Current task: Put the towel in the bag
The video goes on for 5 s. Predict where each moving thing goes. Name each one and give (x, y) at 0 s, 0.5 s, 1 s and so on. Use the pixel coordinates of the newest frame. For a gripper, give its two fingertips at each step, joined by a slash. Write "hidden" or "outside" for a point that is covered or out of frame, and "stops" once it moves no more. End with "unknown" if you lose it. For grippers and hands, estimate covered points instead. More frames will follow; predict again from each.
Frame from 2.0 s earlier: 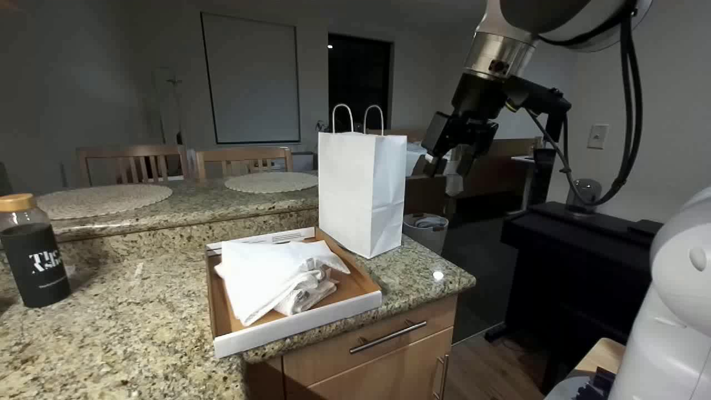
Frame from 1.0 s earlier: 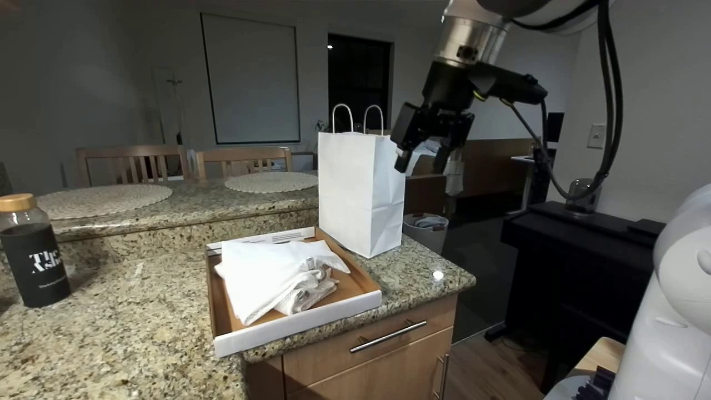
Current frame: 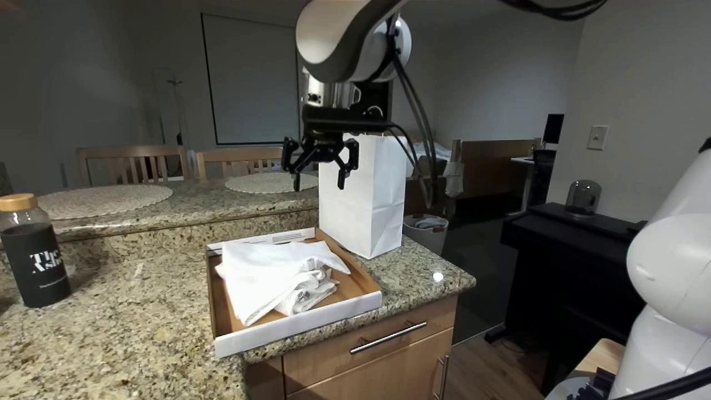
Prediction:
white towel: (276, 273) (276, 273) (276, 273) (276, 273) (268, 277) (258, 279) (254, 278) (258, 264) (268, 207) (303, 141) (361, 67)
folded white towel: (278, 279) (278, 279) (278, 279) (278, 279) (274, 282) (266, 284) stops
shallow cardboard tray: (286, 288) (286, 288) (286, 288) (286, 288) (281, 290) (271, 293) stops
gripper: (339, 186)/(299, 188) (319, 217)/(281, 220) (320, 237)/(281, 239) (323, 269)/(286, 271) (313, 288)/(280, 289) (294, 287)/(279, 286) (279, 279)/(276, 278) (275, 242)/(271, 241) (276, 188)/(272, 187) (308, 122)/(304, 121) (369, 42)/(365, 41)

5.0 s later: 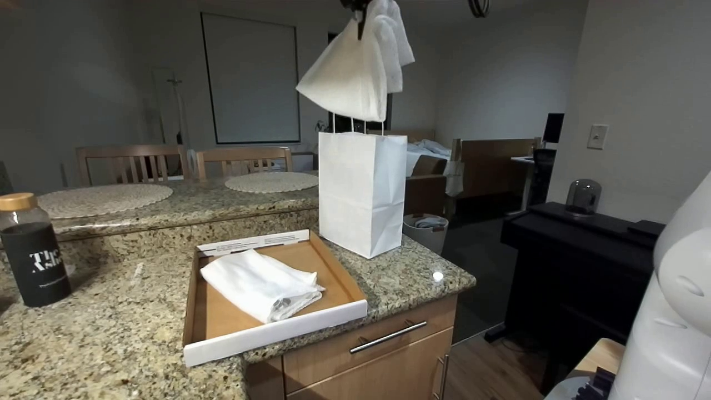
white towel: (361, 67) (371, 48) (385, 48) (398, 49) (400, 65) (393, 73) (396, 69) (400, 57) (404, 58) (393, 59) (392, 57)
gripper: (369, 42)/(365, 41) (385, 13)/(380, 12) (392, 9)/(388, 8) (402, 28)/(398, 27) (400, 52)/(397, 52) (400, 60)/(396, 61) (406, 52)/(402, 54) (414, 26)/(410, 28) (415, 30)/(412, 32) (410, 32)/(406, 34) (385, 33)/(381, 34)

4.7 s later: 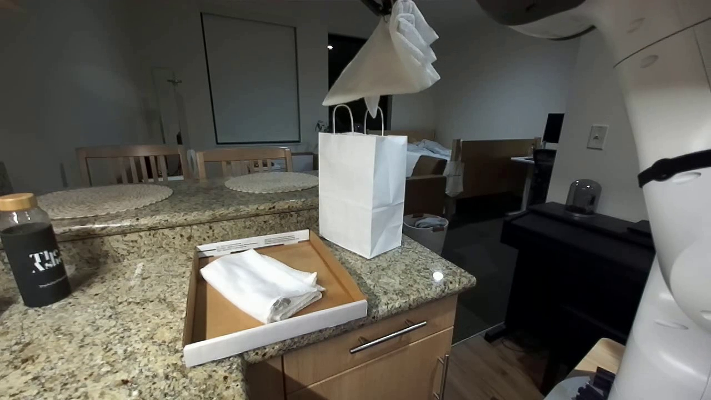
white towel: (388, 59) (394, 57) (401, 54) (399, 54) (387, 61) (373, 71) (364, 81) (359, 88) (354, 93) (348, 85) (349, 88)
gripper: (401, 33)/(397, 34) (375, 32)/(370, 32) (380, 37)/(377, 37) (387, 32)/(383, 32) (382, 36)/(378, 36) (365, 48)/(361, 48) (360, 56)/(357, 56) (354, 68)/(352, 68) (350, 68)/(347, 68) (345, 57)/(343, 57) (344, 57)/(342, 57)

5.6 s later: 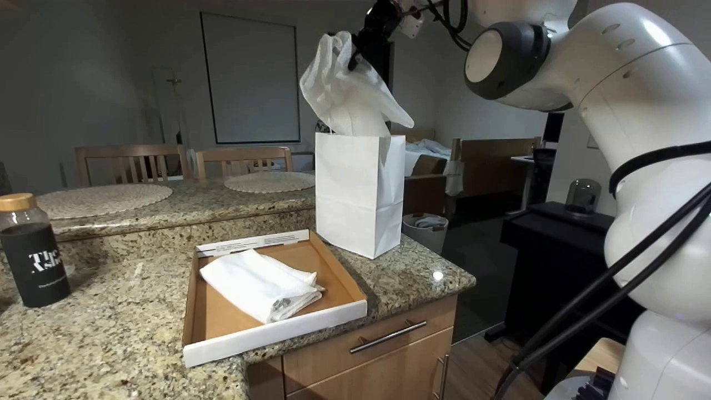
white towel: (350, 93) (343, 92) (336, 91) (334, 94) (335, 100) (336, 106) (347, 99) (359, 94) (347, 95) (338, 91) (336, 89)
gripper: (349, 69)/(347, 69) (355, 57)/(353, 57) (341, 61)/(340, 61) (329, 69)/(328, 69) (338, 81)/(338, 81) (337, 83)/(336, 83) (347, 76)/(346, 76) (369, 64)/(367, 64) (352, 73)/(350, 73) (343, 61)/(341, 62) (340, 58)/(338, 58)

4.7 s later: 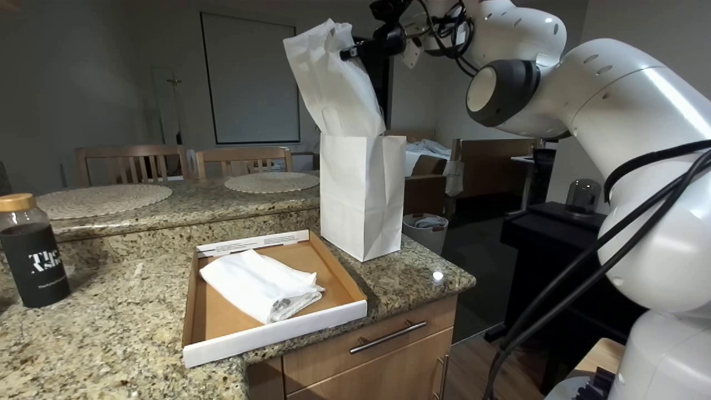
white towel: (337, 87) (336, 91) (336, 95) (335, 96) (338, 95) (343, 95) (342, 94) (337, 93) (333, 92) (329, 107) (338, 116)
gripper: (341, 57)/(339, 58) (339, 62)/(338, 62) (338, 67)/(337, 67) (336, 66)/(336, 67) (336, 67)/(336, 67) (344, 66)/(344, 66) (345, 72)/(344, 73) (336, 77)/(335, 78) (335, 62)/(335, 62) (329, 77)/(328, 78) (341, 86)/(340, 87)

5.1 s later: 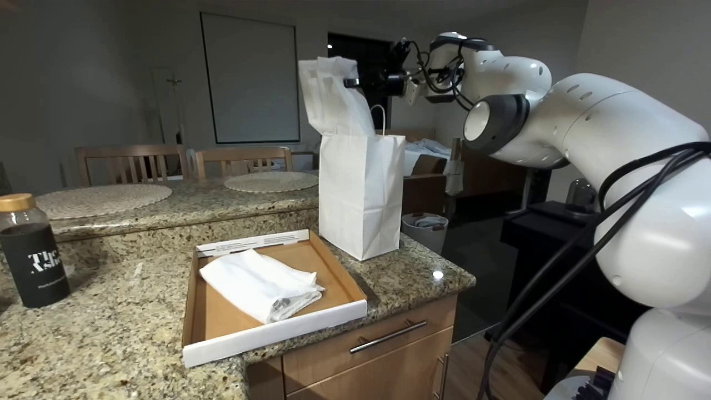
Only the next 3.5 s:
white towel: (339, 117) (345, 115) (349, 123) (349, 137) hidden hidden hidden hidden
gripper: (345, 85)/(344, 86) (359, 78)/(358, 79) (358, 77)/(356, 80) (369, 64)/(361, 73) (375, 57)/(366, 66) (381, 41)/(373, 48) (397, 18)/(393, 22) (420, 37)/(418, 36)

